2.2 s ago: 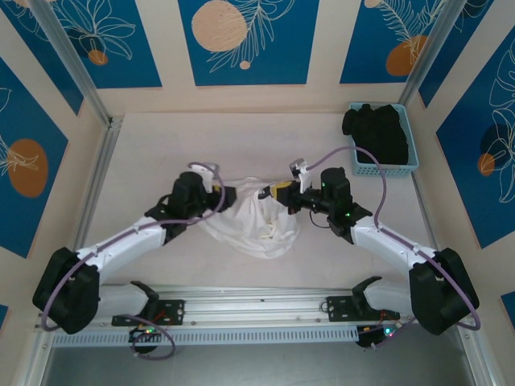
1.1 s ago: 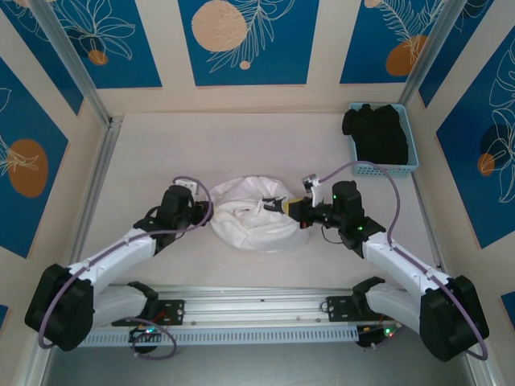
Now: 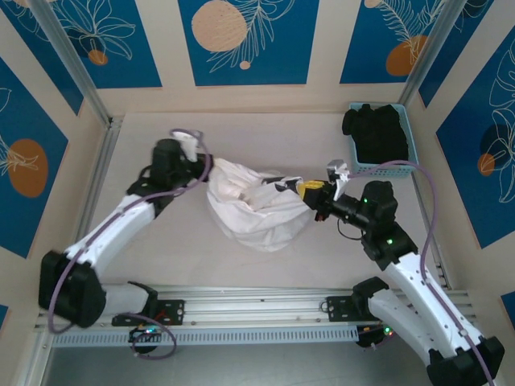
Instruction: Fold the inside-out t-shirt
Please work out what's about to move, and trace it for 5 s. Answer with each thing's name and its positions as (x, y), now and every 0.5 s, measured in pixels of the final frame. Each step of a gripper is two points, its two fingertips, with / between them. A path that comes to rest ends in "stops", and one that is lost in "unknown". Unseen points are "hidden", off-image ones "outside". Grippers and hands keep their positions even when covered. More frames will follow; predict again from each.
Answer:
white t-shirt with black print: (257, 205) (245, 218) (249, 218) (252, 220) (245, 217) (236, 212) (229, 208) (230, 207) (231, 207) (231, 211) (232, 211)
robot's left gripper: (213, 157)/(213, 157) (186, 189)/(193, 188) (213, 197)/(229, 205) (227, 193)/(227, 193) (226, 187)/(226, 187) (211, 181)/(212, 181) (207, 174)/(207, 174) (209, 174)/(209, 174) (190, 162)/(190, 162) (177, 200)/(183, 199) (208, 199)/(226, 205)
robot's right gripper: (299, 185)/(300, 185) (296, 215)/(297, 214) (298, 211)/(298, 211) (306, 205)/(319, 203) (252, 209)/(264, 198) (254, 196)/(254, 196) (240, 192)/(250, 181) (231, 195)/(232, 194) (267, 169)/(268, 169) (274, 205)/(274, 205) (264, 185)/(264, 185)

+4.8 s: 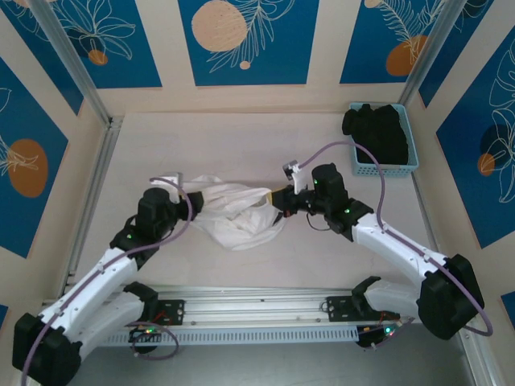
white t-shirt with black print: (232, 211) (233, 211) (239, 209) (235, 208) (236, 199) (266, 180) (284, 176) (276, 195) (274, 199) stops
robot's left gripper: (183, 192)/(199, 193) (224, 198)/(240, 207) (230, 190)/(230, 190) (224, 171)/(224, 171) (223, 157)/(223, 157) (220, 106)/(220, 106) (177, 150)/(178, 150) (172, 190)/(189, 188) (222, 195)/(237, 199) (239, 190)/(239, 190) (231, 187)/(231, 187)
robot's right gripper: (269, 194)/(269, 194) (262, 184)/(262, 184) (266, 168)/(270, 168) (257, 197)/(270, 189) (265, 195)/(265, 195) (328, 109)/(329, 109) (261, 155)/(261, 154) (240, 178)/(240, 178) (240, 173)/(240, 173) (254, 164)/(258, 163) (251, 192)/(262, 186)

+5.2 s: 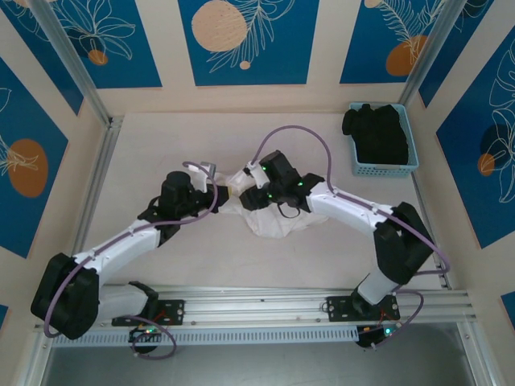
robot's left gripper: (229, 188)/(229, 188) (220, 185)/(220, 185) (222, 184)/(222, 184) (221, 185)/(221, 185) (206, 173)/(206, 173) (207, 158)/(208, 158) (197, 172)/(210, 173) (230, 192)/(241, 198) (242, 192)/(252, 197) (249, 189)/(249, 189) (240, 174)/(240, 174)
robot's right gripper: (244, 199)/(254, 192) (265, 176)/(265, 176) (236, 205)/(246, 196) (253, 190)/(254, 188) (270, 174)/(270, 174) (273, 168)/(273, 168) (253, 183)/(253, 183) (258, 176)/(258, 176) (259, 176)/(259, 176) (265, 177)/(265, 177) (264, 167)/(267, 166)

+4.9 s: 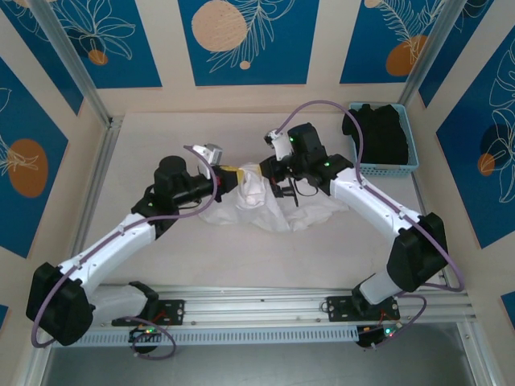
robot's left gripper: (241, 171)/(241, 171) (240, 176)/(240, 176) (239, 176)/(239, 176) (239, 176)/(239, 176) (231, 170)/(231, 170) (223, 173)/(224, 174) (234, 194)/(242, 199) (244, 193)/(253, 200) (250, 190)/(250, 190) (247, 188)/(247, 188) (237, 183)/(237, 183)
robot's right gripper: (261, 166)/(262, 166) (257, 198)/(262, 192) (242, 201)/(248, 195) (245, 188)/(245, 188) (253, 187)/(253, 186) (263, 186)/(263, 186) (261, 184)/(261, 184) (262, 182)/(262, 181) (270, 178)/(271, 178) (271, 170)/(272, 170) (273, 188)/(277, 185)

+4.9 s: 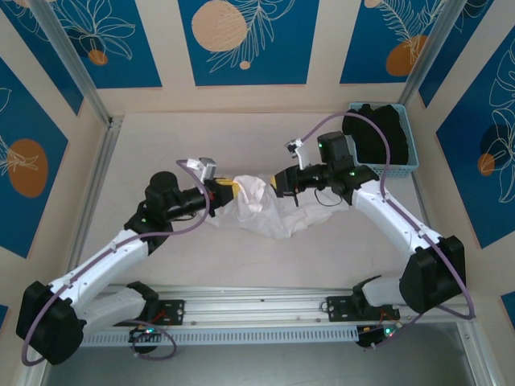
robot's left gripper: (238, 184)/(238, 184) (236, 182)/(236, 182) (234, 182)/(234, 182) (208, 198)/(208, 198) (198, 213)/(207, 212) (222, 226)/(231, 224) (231, 220)/(234, 219) (226, 213)/(228, 213) (225, 212)/(227, 212) (208, 204)/(208, 204) (210, 207)/(210, 207)
robot's right gripper: (271, 180)/(275, 179) (258, 208)/(263, 204) (259, 202)/(259, 202) (267, 196)/(267, 195) (254, 196)/(254, 196) (253, 195)/(253, 195) (253, 195)/(254, 195) (254, 194)/(254, 194) (254, 195)/(254, 194) (265, 192)/(265, 191) (264, 203)/(264, 203)

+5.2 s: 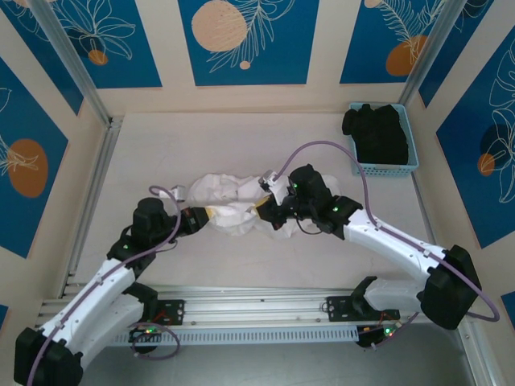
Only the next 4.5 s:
white t-shirt with black print: (265, 203) (263, 205) (264, 204) (265, 204) (264, 204) (263, 205) (262, 211) (263, 214) (264, 216) (249, 178)
robot's left gripper: (208, 212)/(210, 211) (194, 213)/(208, 213) (215, 212)/(234, 221) (208, 207)/(213, 209) (206, 209)/(206, 209) (203, 227)/(203, 227) (223, 245)/(233, 250) (180, 195)/(198, 189) (204, 192)/(210, 189) (203, 149)/(203, 149)
robot's right gripper: (255, 208)/(255, 208) (242, 207)/(242, 207) (242, 205)/(243, 205) (249, 203)/(250, 203) (264, 202)/(265, 201) (271, 210)/(271, 209) (286, 230)/(294, 227) (264, 170)/(280, 170) (246, 181)/(257, 180) (261, 134)/(262, 134)

